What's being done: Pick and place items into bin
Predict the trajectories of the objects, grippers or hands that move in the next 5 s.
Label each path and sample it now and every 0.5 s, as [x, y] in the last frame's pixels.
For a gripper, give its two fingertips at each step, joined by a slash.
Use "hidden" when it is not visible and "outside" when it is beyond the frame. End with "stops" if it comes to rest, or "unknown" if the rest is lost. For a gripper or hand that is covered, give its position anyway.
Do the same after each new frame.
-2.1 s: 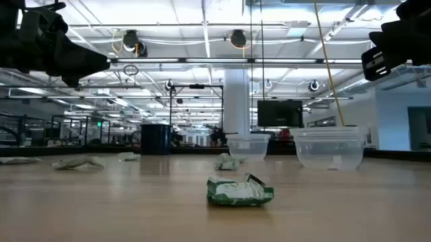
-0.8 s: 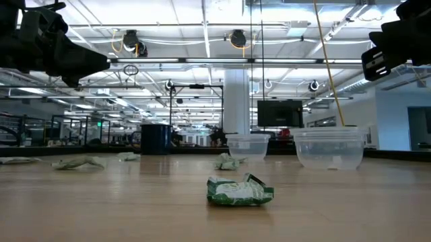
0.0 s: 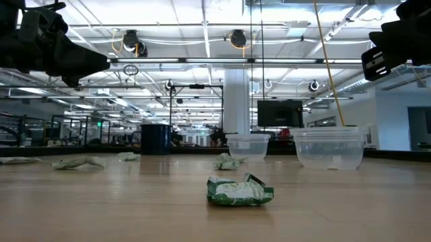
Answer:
small pale crumpled wrapper: [129, 157] [129, 157] [129, 157] [129, 157] [129, 157] [129, 157] [129, 157] [136, 156] [174, 150] [211, 144] [242, 141]
robot's left gripper: [110, 64]/[107, 59] [110, 64]/[107, 59] [110, 64]/[107, 59] [110, 65]/[107, 57] [112, 100]/[112, 95] [110, 143]/[114, 140] [122, 156]/[127, 154] [125, 155]/[126, 155] [195, 81]/[195, 81] [233, 120]/[233, 120] [236, 132]/[237, 132]
robot's right gripper: [382, 41]/[372, 47] [382, 41]/[372, 47] [382, 41]/[372, 47] [381, 4]/[371, 12] [361, 14]/[355, 20] [337, 15]/[329, 25] [306, 44]/[302, 51] [298, 58]/[296, 63] [291, 73]/[294, 77] [291, 82]/[294, 85] [295, 90]/[297, 92]

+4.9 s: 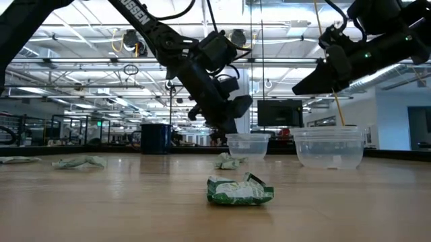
small pale crumpled wrapper: [241, 140] [243, 148] [245, 153] stops
whitish crumpled wrapper: hidden hidden hidden hidden hidden hidden hidden [325, 136] [331, 154] [333, 161] [333, 161]
clear plastic container: [329, 148] [329, 148] [329, 148] [329, 148] [329, 148] [329, 148] [329, 148] [329, 148] [339, 147] [343, 147] [343, 147]
robot's left gripper: [236, 134]/[237, 134] [239, 133]/[240, 133] [238, 121]/[244, 121] [212, 44]/[216, 39] [211, 32]/[215, 26] [213, 32]/[216, 26] [211, 31]/[215, 27] [207, 37]/[210, 34] [204, 40]/[207, 37] [205, 61]/[209, 55] [224, 132]/[230, 129]
robot's right gripper: [295, 89]/[297, 92] [296, 92]/[297, 94] [312, 27]/[301, 36] outside outside outside [352, 46]/[351, 46] [326, 128]/[326, 128] [331, 146]/[330, 146] [309, 96]/[307, 99] [282, 69]/[282, 72]

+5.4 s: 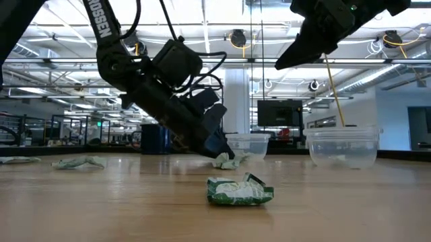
small pale green wrapper: [238, 158] [237, 120] [237, 96] [243, 124] [248, 152] [248, 152] [248, 152] [248, 152] [248, 152] [248, 152] hidden
crumpled light green wrapper: [226, 162] [226, 162] [226, 162] [226, 162] [226, 162] [226, 162] [226, 163] [229, 163] [235, 164] [240, 164] [243, 161]
robot's left gripper: [223, 164]/[229, 163] [227, 128]/[228, 127] [240, 99]/[241, 99] [246, 130]/[249, 130] [237, 98]/[242, 97] [195, 7]/[198, 2] [185, 6]/outside [187, 10]/[189, 5] stops
robot's right gripper: [278, 64]/[278, 67] [278, 64]/[278, 67] [270, 61]/[270, 64] [269, 61]/[269, 63] [271, 62]/[270, 64] [248, 80]/[242, 84] [224, 150]/[223, 147] [230, 157]/[231, 157] [230, 156]/[230, 156] [237, 133]/[237, 135] [240, 150]/[242, 151]

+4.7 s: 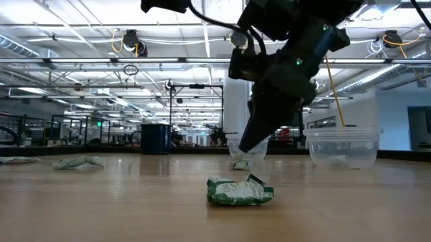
crumpled light green wrapper: [240, 164] [244, 159] [246, 159] [268, 132] [318, 123] [341, 147] [348, 158] stops
flat pale wrapper: [18, 160] [18, 160] [18, 160] [18, 160] [18, 160] [18, 160] [18, 160] [19, 160] [31, 160] [142, 106] [216, 95]
robot's left gripper: [186, 11]/[188, 7] [186, 11]/[188, 6] [185, 13]/[187, 9] [185, 13]/[187, 9] [185, 13]/[187, 9] [185, 13]/[188, 8] [130, 66]/[129, 61] [20, 156]/[25, 158] [31, 163]/[33, 164] [166, 93]/[166, 93] [245, 111]/[245, 110]
robot's right gripper: [244, 146]/[244, 145] [243, 158]/[245, 160] [243, 160]/[243, 160] [239, 110]/[239, 110] [322, 107]/[322, 107] [336, 133]/[336, 133] [307, 101]/[306, 103] [292, 61]/[290, 64] [287, 61]/[286, 64] [274, 52]/[274, 55] [269, 46]/[269, 49]

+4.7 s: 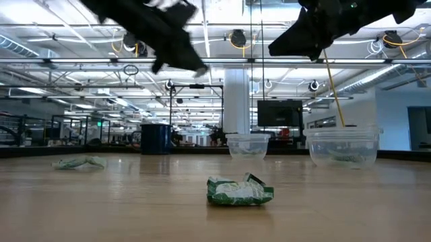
flat pale wrapper: [201, 71] [226, 110] [245, 143] [246, 148] [246, 148] [246, 148] [246, 148] hidden [246, 148] stops
dark green and white wrapper: [240, 191] [240, 191] [240, 191] [240, 191] [240, 191] [240, 191] [240, 191] [238, 189] [257, 141] [287, 121] [315, 139]
robot's left gripper: [206, 71]/[206, 71] [258, 132]/[259, 132] [251, 141]/[254, 141] [253, 106]/[259, 103] [212, 24]/[217, 18] [196, 3]/outside [201, 14]/[205, 8] stops
robot's right gripper: [271, 49]/[272, 53] [270, 46]/[270, 48] [272, 50]/[272, 53] [275, 42]/[275, 45] outside [230, 91]/[212, 102] [249, 131]/[236, 137] [246, 173]/[234, 174] [251, 150]/[250, 151] [313, 88]/[313, 88] [341, 132]/[340, 132]

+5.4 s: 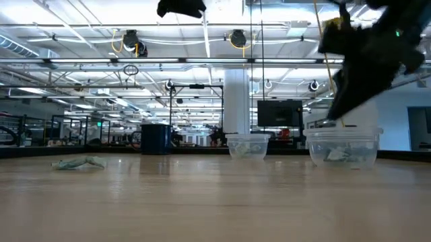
long pale green wrapper: [79, 163] [79, 163] [79, 163] [79, 163] [120, 132] [212, 80] [245, 131] [248, 144] stops
robot's left gripper: [201, 16]/[205, 10] [132, 95]/[132, 93] [106, 152]/[106, 148] [96, 157]/[96, 153] [104, 161]/[104, 161] [220, 59]/[221, 58] [254, 121]/[254, 121] [249, 130]/[253, 129] [216, 50]/[219, 45] [166, 22]/[168, 17] [165, 20]/[167, 15]
robot's right gripper: [333, 115]/[330, 116] [304, 57]/[302, 61] [300, 55]/[298, 59] [298, 51]/[296, 55] [298, 51]/[296, 55] [288, 36]/[287, 41] [286, 30]/[284, 35] [287, 32]/[285, 37] [291, 35]/[289, 40] [240, 5]/[229, 20] [82, 48]/[90, 69]

